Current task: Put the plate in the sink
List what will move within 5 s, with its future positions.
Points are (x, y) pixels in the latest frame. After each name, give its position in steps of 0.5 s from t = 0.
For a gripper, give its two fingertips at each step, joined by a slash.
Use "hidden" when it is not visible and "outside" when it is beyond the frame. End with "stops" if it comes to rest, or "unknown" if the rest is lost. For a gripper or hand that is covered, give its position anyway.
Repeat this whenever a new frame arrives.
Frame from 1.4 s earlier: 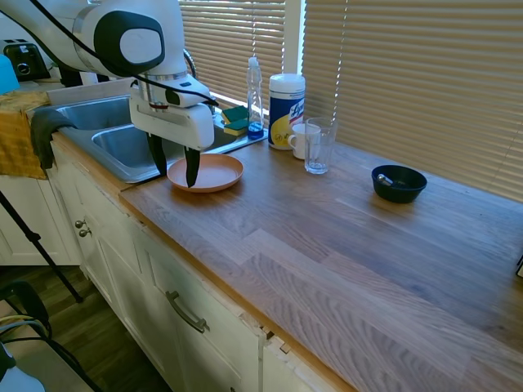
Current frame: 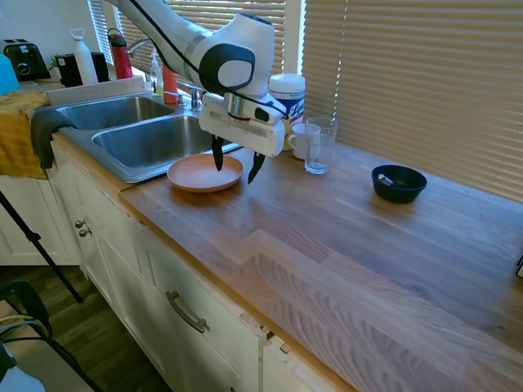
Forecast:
orange plate: (205, 173) (204, 173) (202, 172) (198, 170) (196, 168) (194, 163) (176, 132) (160, 112) (150, 126) (147, 149) hidden
gripper: (250, 180)/(222, 168) (240, 182)/(211, 171) (238, 183)/(212, 173) (235, 180)/(222, 175) (231, 176)/(228, 175) (228, 169)/(228, 169) (209, 135)/(209, 135) (193, 114)/(193, 114) (175, 125)/(175, 125) (170, 152)/(170, 152) (177, 167)/(177, 167)

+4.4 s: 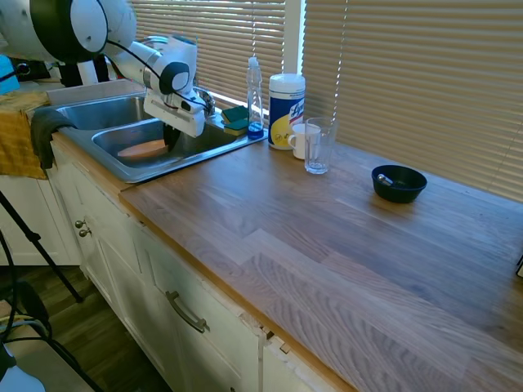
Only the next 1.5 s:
gripper: (170, 147)/(170, 147) (177, 165)/(177, 165) (180, 168)/(180, 168) (185, 159)/(178, 155)

